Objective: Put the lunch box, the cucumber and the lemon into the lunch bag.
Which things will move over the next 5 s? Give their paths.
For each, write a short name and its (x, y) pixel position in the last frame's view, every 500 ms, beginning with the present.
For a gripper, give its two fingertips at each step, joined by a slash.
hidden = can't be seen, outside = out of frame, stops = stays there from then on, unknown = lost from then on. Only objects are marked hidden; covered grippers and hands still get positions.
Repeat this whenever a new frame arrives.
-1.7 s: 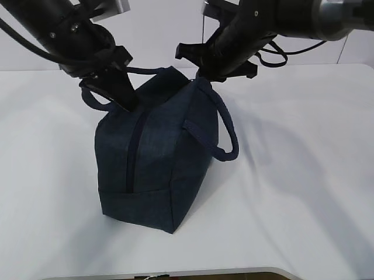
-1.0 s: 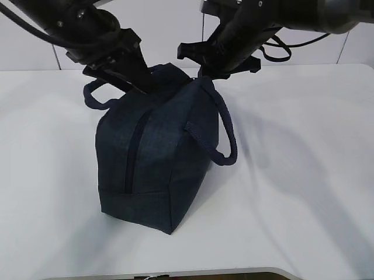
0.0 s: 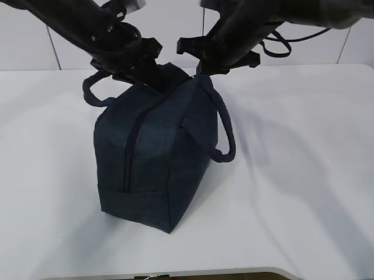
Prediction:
dark blue lunch bag: (155, 148) (154, 149) (152, 150) (149, 150) (147, 150) stops
robot's left gripper: (158, 86)/(163, 86) (159, 86)/(159, 86) (156, 84)/(156, 84) (155, 85)/(155, 85) (149, 87)/(157, 85) (131, 84)/(146, 83) (104, 43)/(120, 40) (58, 8)/(78, 4) outside outside outside
robot's right gripper: (200, 75)/(200, 75) (201, 77)/(201, 77) (200, 91)/(200, 91) (199, 93)/(201, 94) (195, 76)/(214, 78) (201, 47)/(223, 47) (200, 30)/(221, 31) (235, 16)/(260, 13) (313, 16)/(342, 10) outside outside

